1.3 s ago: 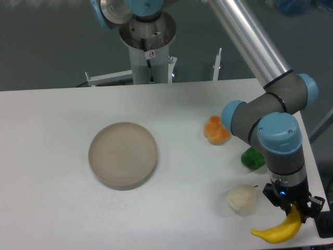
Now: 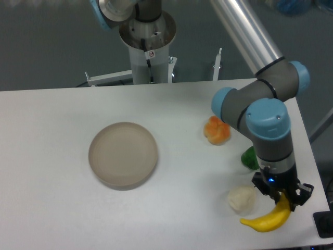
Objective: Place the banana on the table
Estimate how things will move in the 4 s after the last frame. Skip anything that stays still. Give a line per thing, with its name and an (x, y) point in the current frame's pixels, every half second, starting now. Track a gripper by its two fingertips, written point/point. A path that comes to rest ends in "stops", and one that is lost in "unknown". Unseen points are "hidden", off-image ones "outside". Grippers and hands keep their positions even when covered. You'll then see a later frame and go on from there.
yellow banana: (278, 209) (232, 208) (205, 205) (194, 199) (192, 197) stops
gripper: (295, 209)/(281, 204) (245, 202)/(232, 199) (209, 204)/(197, 202) (207, 193)/(196, 190) (204, 194)/(193, 191) (203, 195)/(192, 192) (202, 195)/(191, 192) (203, 196)/(190, 192) (216, 197)/(188, 190)

